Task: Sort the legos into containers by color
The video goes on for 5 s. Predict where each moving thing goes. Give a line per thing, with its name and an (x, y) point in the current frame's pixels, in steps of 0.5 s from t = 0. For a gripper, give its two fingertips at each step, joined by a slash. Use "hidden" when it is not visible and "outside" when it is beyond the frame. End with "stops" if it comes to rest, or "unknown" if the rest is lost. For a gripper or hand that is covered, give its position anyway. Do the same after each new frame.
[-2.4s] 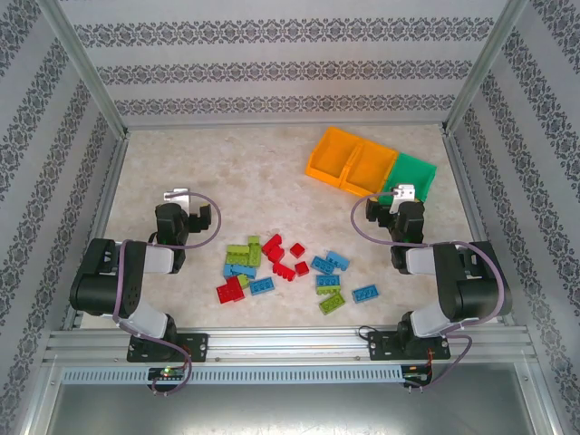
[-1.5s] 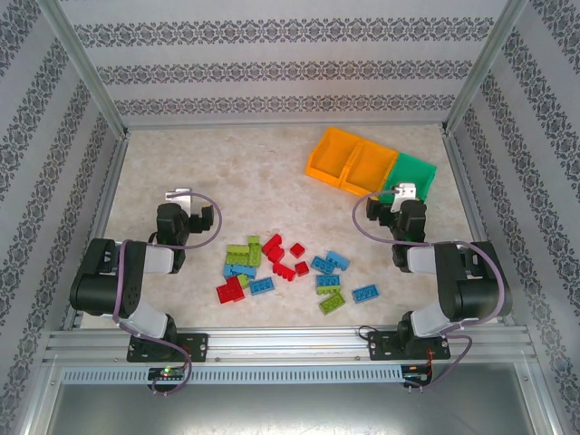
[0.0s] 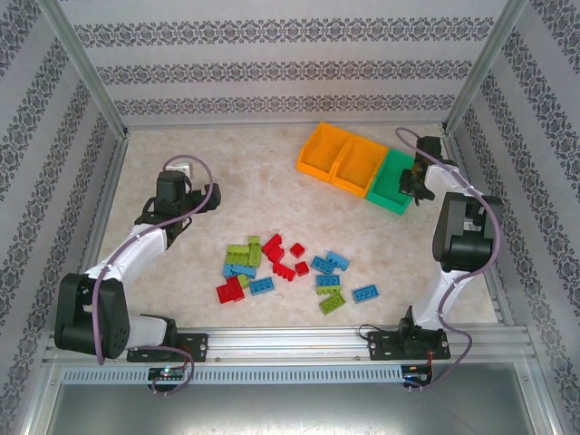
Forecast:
row of three joined orange and green bins: (358, 168) (323, 180) (316, 182) stops
blue lego brick: (365, 294) (365, 294) (365, 294) (365, 294) (365, 294) (363, 269) (360, 227) (357, 185) (351, 185) stops
robot's left gripper: (182, 193)/(213, 189) (182, 198)/(213, 194) (194, 195)/(223, 192) (203, 182)/(232, 180) (207, 181)/(235, 179) (209, 182)/(236, 180) (209, 182)/(236, 180) (201, 190)/(230, 186) (194, 212)/(223, 204) (207, 237)/(236, 229) (222, 242)/(252, 241)
robot's right gripper: (409, 191)/(413, 192) (373, 188)/(377, 188) (364, 194)/(391, 194) (353, 262)/(385, 269) (359, 285)/(377, 308) (356, 281)/(367, 302) (365, 280)/(370, 286) (358, 181)/(366, 183) (354, 181)/(366, 182) (345, 180)/(366, 182) (347, 182)/(369, 185)

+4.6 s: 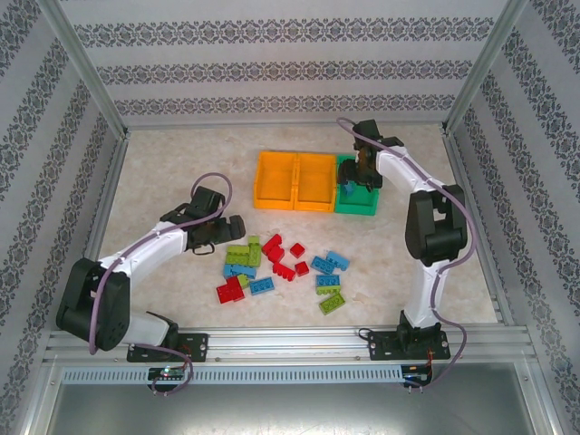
lime green lego brick: (238, 250) hidden hidden hidden hidden hidden hidden hidden (280, 180) stops
robot's left gripper: (209, 237)/(238, 230) (222, 244)/(252, 244) (222, 249)/(249, 249) (223, 251)/(248, 252) (224, 249)/(244, 250) (224, 233)/(244, 234) (254, 175)/(273, 177) (262, 169)/(280, 171) (259, 172)/(284, 172) (253, 171)/(280, 170) (238, 192)/(267, 191)
robot's right gripper: (345, 181)/(367, 183) (346, 183)/(369, 186) (347, 180)/(371, 185) (347, 181)/(371, 186) (348, 182)/(372, 187) (350, 184)/(374, 189) (341, 206)/(365, 208) (299, 246)/(319, 236) (289, 254)/(304, 244) (293, 248)/(300, 244) (304, 185)/(312, 183)

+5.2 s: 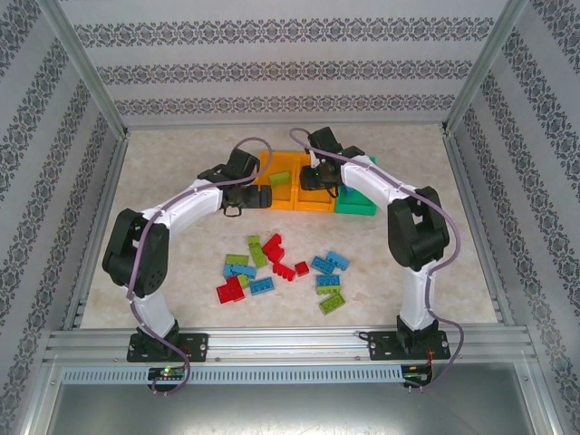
long red lego brick: (272, 244) (272, 244) (272, 244) (274, 240) (283, 224) (307, 187) (311, 186) (312, 193) stops
robot's left gripper: (236, 199)/(264, 199) (259, 221)/(282, 231) (266, 233)/(285, 245) (273, 236)/(281, 241) (287, 214)/(293, 218) (311, 167)/(317, 169) (311, 174)/(319, 175) (310, 173)/(324, 175) (307, 168)/(327, 170) (289, 175)/(310, 176) (264, 208)/(286, 208)
robot's right gripper: (307, 183)/(315, 183) (307, 184)/(322, 185) (309, 178)/(329, 180) (328, 192)/(350, 194) (332, 245)/(355, 243) (330, 266)/(352, 263) (335, 264)/(352, 263) (337, 259)/(350, 259) (334, 257)/(344, 257) (343, 221)/(350, 221) (345, 190)/(352, 191)

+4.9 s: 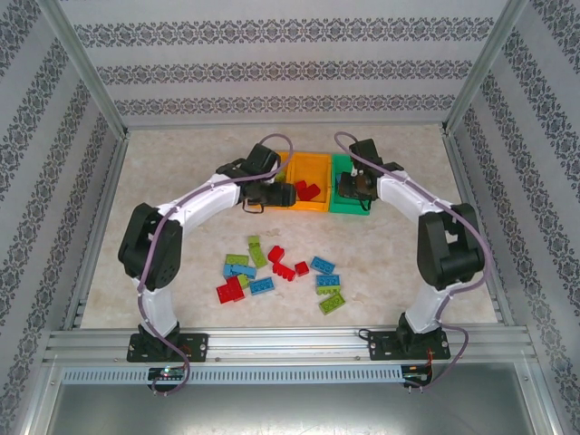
small red lego brick: (275, 255) (275, 255) (275, 255) (278, 249) (290, 222) (303, 195) (311, 183) (317, 187) stops
robot's left gripper: (267, 199)/(290, 199) (270, 228)/(291, 234) (272, 242)/(290, 249) (272, 251)/(284, 257) (274, 251)/(282, 255) (303, 189)/(312, 192) (301, 172)/(311, 173) (300, 176)/(316, 175) stops
robot's right gripper: (345, 190)/(352, 191) (341, 186)/(355, 188) (342, 184)/(360, 188) (351, 186)/(374, 192) (353, 193)/(377, 199) (338, 219)/(360, 220) (313, 251)/(334, 245) (306, 264)/(326, 255) (311, 271)/(330, 261) stops

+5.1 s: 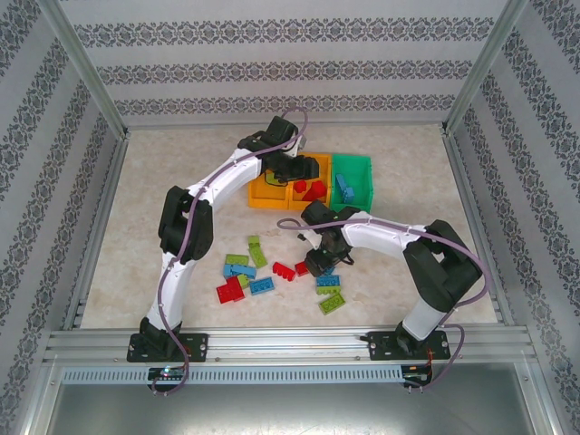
blue lego brick: (323, 266) (331, 251) hidden (351, 181) (355, 181) stops
robot's left gripper: (298, 177)/(315, 175) (297, 177)/(313, 174) (283, 186)/(302, 184) (274, 209)/(293, 210) (282, 244)/(302, 248) (286, 256)/(307, 261) (273, 260)/(295, 271) (273, 265)/(297, 277) (271, 268)/(293, 280) (276, 267)/(294, 276) (277, 255)/(294, 265)
robot's right gripper: (316, 270)/(327, 262) (327, 258)/(334, 254) (351, 188)/(359, 189) (346, 172)/(356, 173) (342, 172)/(361, 175) (342, 169)/(363, 172) (345, 175)/(367, 179) (346, 174)/(368, 178) (348, 171)/(370, 175) (350, 176)/(372, 180) (352, 183)/(375, 187)

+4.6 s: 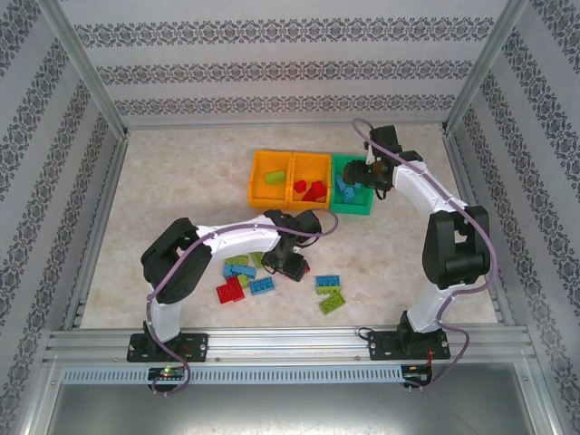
blue lego brick: (328, 281) (328, 281) (328, 281) (328, 281) (328, 281) (328, 281) (335, 256) (347, 197) (350, 183) stops
robot's left gripper: (276, 267)/(294, 276) (281, 244)/(299, 254) (284, 184)/(302, 191) (292, 170)/(310, 174) (294, 169)/(318, 172) (290, 170)/(318, 173) (282, 175)/(311, 178) (270, 193)/(300, 196) (286, 235)/(315, 242) (282, 256)/(313, 259) (289, 270)/(314, 268)
robot's right gripper: (350, 178)/(372, 182) (353, 188)/(376, 193) (354, 218)/(376, 224) (331, 247)/(354, 250) (318, 270)/(344, 272) (314, 281)/(340, 280) (324, 266)/(342, 267) (347, 191)/(363, 194) (344, 164)/(362, 169) (340, 166)/(362, 171) (344, 163)/(367, 169)

